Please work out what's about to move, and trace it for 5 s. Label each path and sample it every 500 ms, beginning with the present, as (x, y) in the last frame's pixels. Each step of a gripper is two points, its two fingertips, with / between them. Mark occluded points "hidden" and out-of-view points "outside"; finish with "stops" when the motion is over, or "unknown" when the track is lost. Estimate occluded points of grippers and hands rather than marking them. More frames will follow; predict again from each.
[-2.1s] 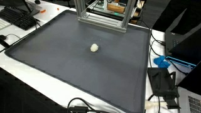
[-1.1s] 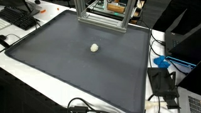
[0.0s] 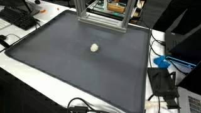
wooden roller with handle: (116, 6) (116, 6) (116, 6) (116, 6) (116, 6) (116, 6) (116, 6) (116, 6) (116, 6) (114, 5) (111, 6)

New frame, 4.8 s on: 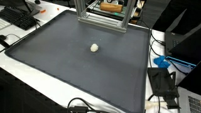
wooden roller with handle: (111, 4) (110, 8) (111, 12) (102, 24) (95, 34) (92, 40) (92, 41) (95, 41) (97, 41) (93, 43) (89, 44)
black robot gripper: outside outside outside (101, 1)/(109, 3) (93, 15)/(100, 18) (90, 25)/(96, 28) (90, 28)/(96, 31) (93, 28)/(98, 31) (95, 28)/(100, 31) (92, 29)/(97, 33) (89, 31)/(93, 34)

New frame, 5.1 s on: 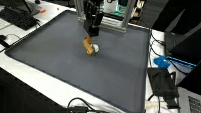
wooden roller with handle: (89, 45) (91, 44) (95, 43) (100, 42) (102, 42) stops
black robot gripper: (88, 31)/(92, 35) (90, 31)/(94, 34) (94, 30)/(98, 33) (98, 29)/(103, 33) (100, 29)/(105, 33) stops

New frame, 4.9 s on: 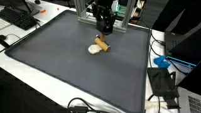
wooden roller with handle: (102, 42) (99, 41) (97, 40) (98, 42) (98, 43) (99, 47) (99, 47) (98, 45) (98, 41) (97, 42) (93, 44)
black robot gripper: (100, 30)/(106, 33) (96, 27)/(103, 29) (94, 26)/(101, 27) (94, 29)/(101, 29) (94, 30)/(102, 30) (95, 32)/(103, 32) (95, 33)/(103, 33) (95, 29)/(102, 30) (95, 25)/(102, 27) (96, 28)/(101, 31) (93, 30)/(96, 34)

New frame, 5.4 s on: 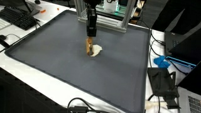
wooden roller with handle: (90, 45) (94, 45) (97, 45) (100, 44) (103, 44) (101, 45) (97, 45) (93, 46) stops
black robot gripper: (91, 32)/(92, 36) (94, 32)/(95, 36) (97, 32)/(99, 36) (101, 32)/(103, 36) (103, 32)/(106, 36) (101, 32)/(104, 36) (98, 33)/(101, 37) (94, 33)/(99, 37) (93, 33)/(97, 37) (90, 33)/(97, 35) (90, 32)/(97, 34)

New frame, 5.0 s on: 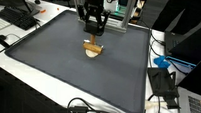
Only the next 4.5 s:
wooden roller with handle: (93, 45) (92, 46) (92, 46) (92, 44) (92, 40) (94, 41) (95, 42) (97, 46) (98, 49) (98, 50)
black robot gripper: (90, 32)/(97, 34) (89, 33)/(96, 34) (88, 33)/(96, 34) (88, 31)/(95, 31) (88, 29)/(95, 29) (89, 30)/(97, 30) (91, 31)/(99, 31) (93, 33)/(101, 33) (95, 35)/(102, 36) (95, 36)/(103, 37)

